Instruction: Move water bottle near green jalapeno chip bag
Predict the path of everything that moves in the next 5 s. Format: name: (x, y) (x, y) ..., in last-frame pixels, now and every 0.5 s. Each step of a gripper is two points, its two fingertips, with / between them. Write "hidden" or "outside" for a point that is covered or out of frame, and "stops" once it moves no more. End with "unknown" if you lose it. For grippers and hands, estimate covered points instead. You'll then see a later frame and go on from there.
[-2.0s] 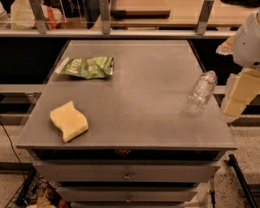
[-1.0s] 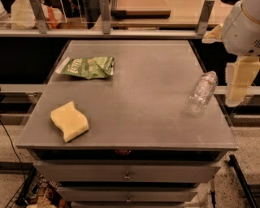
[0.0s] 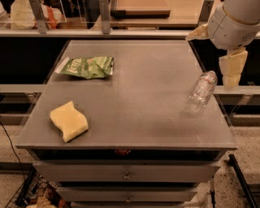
clear plastic water bottle: (201, 93) (201, 93) (201, 93) (201, 93) (201, 93) (203, 93) (204, 93) (204, 90) (206, 77) (205, 68) (190, 63)
robot gripper with yellow fingers: (186, 39)/(229, 89) (186, 41)/(231, 88) (184, 49)/(235, 87) (187, 57)/(240, 91) (188, 63)/(242, 95) (192, 72)/(229, 95) (195, 82)/(217, 95) (197, 79)/(216, 91) (199, 67)/(219, 79) (199, 59)/(217, 70) (184, 54)/(201, 65)

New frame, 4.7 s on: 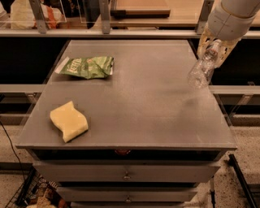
clear plastic water bottle: (205, 65) (182, 62) (156, 60) (134, 62) (125, 63) (122, 65) (119, 66) (118, 67) (117, 67) (122, 69) (124, 71)
robot gripper with yellow fingers: (198, 56)/(217, 67) (176, 53)/(194, 64) (149, 50)/(166, 62) (127, 51)/(145, 62) (118, 53)/(135, 64) (116, 56)/(132, 65) (113, 58)/(129, 67) (112, 58)/(128, 68) (110, 58)/(127, 68) (101, 51)/(134, 68) (92, 45)/(140, 69)

